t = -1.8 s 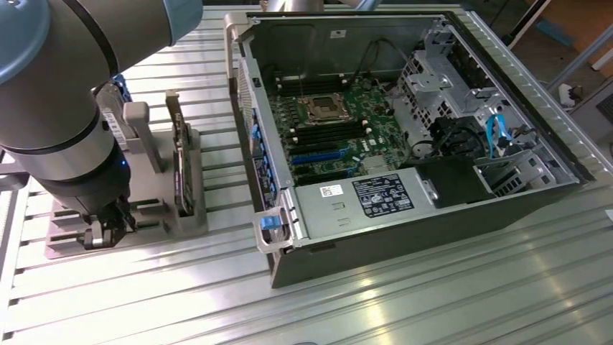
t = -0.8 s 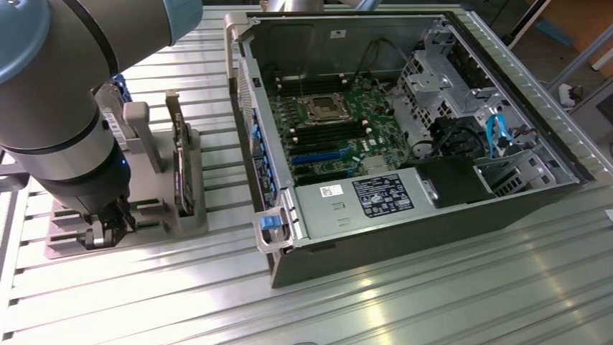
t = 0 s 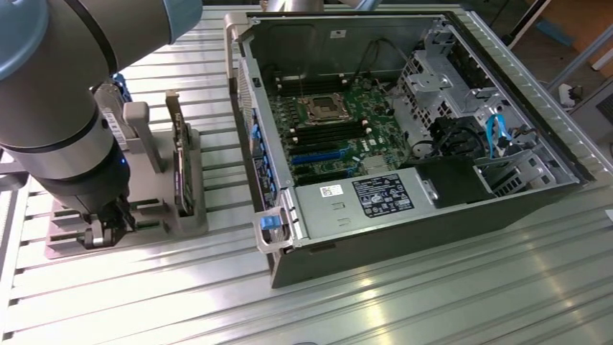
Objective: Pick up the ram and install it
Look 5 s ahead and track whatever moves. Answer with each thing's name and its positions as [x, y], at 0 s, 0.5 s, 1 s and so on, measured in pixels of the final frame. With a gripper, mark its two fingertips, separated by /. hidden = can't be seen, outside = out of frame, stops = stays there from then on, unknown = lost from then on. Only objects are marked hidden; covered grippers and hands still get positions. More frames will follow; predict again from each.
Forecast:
green RAM stick: [105, 232] [105, 231] [104, 230] [103, 230] [102, 229] [101, 229] [100, 228] [99, 227] [97, 225] stops
gripper: [126, 223]/[125, 225] [125, 223]/[125, 224] [125, 222]/[124, 224] [124, 221]/[123, 222] [123, 220]/[122, 221] [122, 219]/[122, 220] [121, 218]/[121, 219] [120, 217]/[120, 218] stops

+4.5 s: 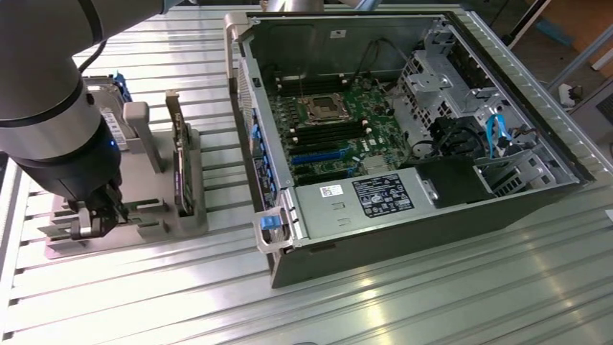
green RAM stick: [96, 224] [94, 222] [92, 220] [90, 218] [87, 216] [83, 213] [79, 209] [74, 203] [69, 197] [65, 193] [62, 190]
gripper: [118, 214]/[118, 216] [117, 213]/[117, 214] [116, 211]/[116, 213] [114, 209]/[114, 211] [113, 207]/[113, 209] [111, 205]/[111, 207] [102, 194]/[102, 196] [97, 188]/[97, 190] [94, 184]/[94, 186] [92, 181]/[92, 183] [89, 178]/[89, 179]

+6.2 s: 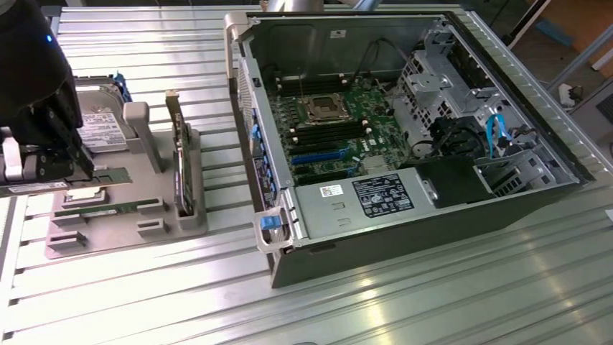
green RAM stick: [56, 184] [49, 176] [45, 172] [41, 169] [38, 166] [35, 162] [31, 160] [30, 158] [30, 158] [31, 158] [36, 157]
gripper: [83, 170]/[83, 172] [77, 163]/[77, 164] [73, 158]/[73, 160] [70, 154]/[70, 156] [67, 150]/[67, 152] [65, 147]/[64, 149] [62, 145]/[62, 147] [61, 143]/[61, 145] [61, 143]/[60, 145] [61, 143]/[61, 145] [67, 142]/[66, 144]

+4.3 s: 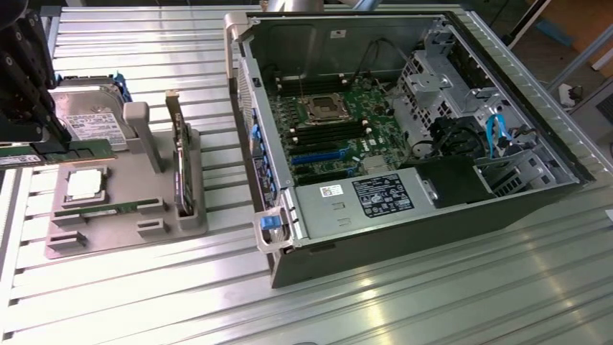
green RAM stick: [30, 158] [34, 158] [41, 157] [57, 154] [72, 152] [84, 150] [99, 148] [114, 146] [128, 144] [138, 143] [149, 142]
gripper: [61, 143]/[60, 145] [64, 142]/[64, 144] [71, 141]/[71, 143] [89, 139]/[89, 141] [106, 137]/[106, 139] [120, 136]/[120, 138] [132, 134]/[132, 136] [148, 133]/[148, 135] [162, 131]/[162, 133] [173, 130]/[173, 132] [183, 129]/[183, 130]

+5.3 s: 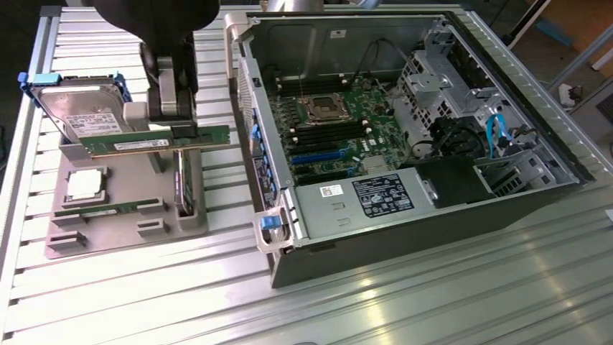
green RAM stick: [156, 141] [170, 139] [182, 137] [194, 136] [206, 135] [218, 133] [231, 132] [244, 130] [258, 129] [274, 127] [286, 126]
gripper: [189, 128]/[189, 130] [201, 126]/[201, 128] [213, 125]/[213, 127] [223, 124]/[224, 126] [236, 122]/[236, 124] [247, 121]/[247, 123] [260, 120]/[260, 121] [271, 118]/[271, 120] [284, 117]/[284, 118] [299, 115]/[300, 117] [312, 114]/[312, 115]

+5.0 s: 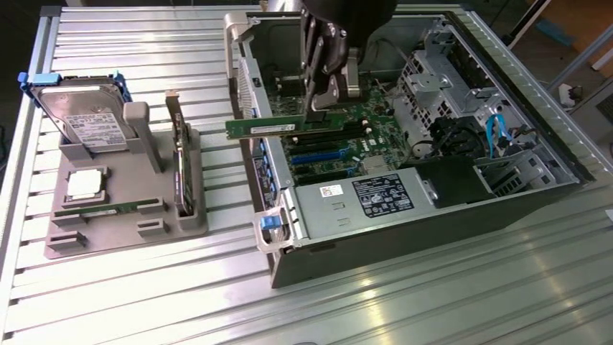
green RAM stick: [286, 126] [299, 124] [309, 123] [319, 122] [328, 121] [337, 119] [347, 118] [358, 117] [370, 115] stops
gripper: [312, 114]/[312, 115] [322, 112]/[322, 114] [334, 111]/[334, 113] [343, 110]/[343, 112] [353, 109]/[353, 110] [363, 108]/[363, 109] [371, 107]/[372, 108] [382, 106]/[382, 107] [392, 104]/[393, 106] stops

